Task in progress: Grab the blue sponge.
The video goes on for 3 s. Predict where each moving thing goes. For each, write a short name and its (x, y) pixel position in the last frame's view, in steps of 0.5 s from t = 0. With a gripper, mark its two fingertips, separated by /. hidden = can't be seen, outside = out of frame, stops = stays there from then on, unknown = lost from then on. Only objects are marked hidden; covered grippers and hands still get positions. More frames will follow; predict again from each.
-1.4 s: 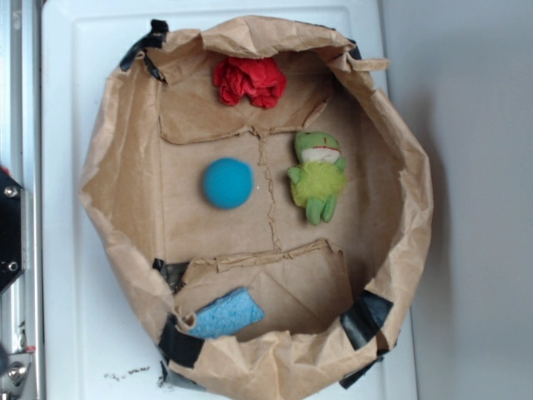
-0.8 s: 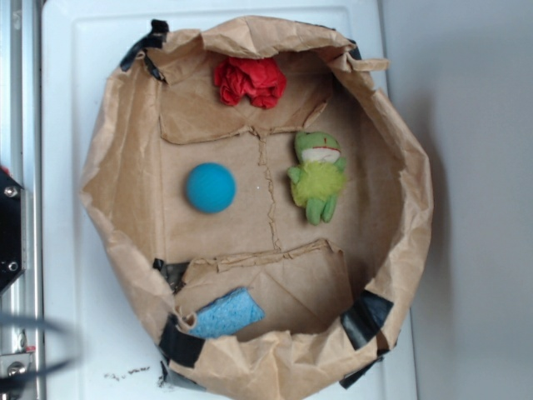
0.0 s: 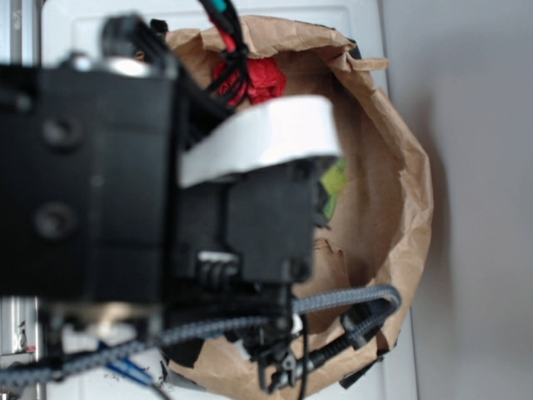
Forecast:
black robot gripper: (225, 162)/(225, 279) (188, 161)/(215, 266) (187, 190)/(237, 293) (215, 262)/(247, 345) (218, 272)/(241, 327) (223, 238)/(238, 288) (227, 204)/(236, 248)

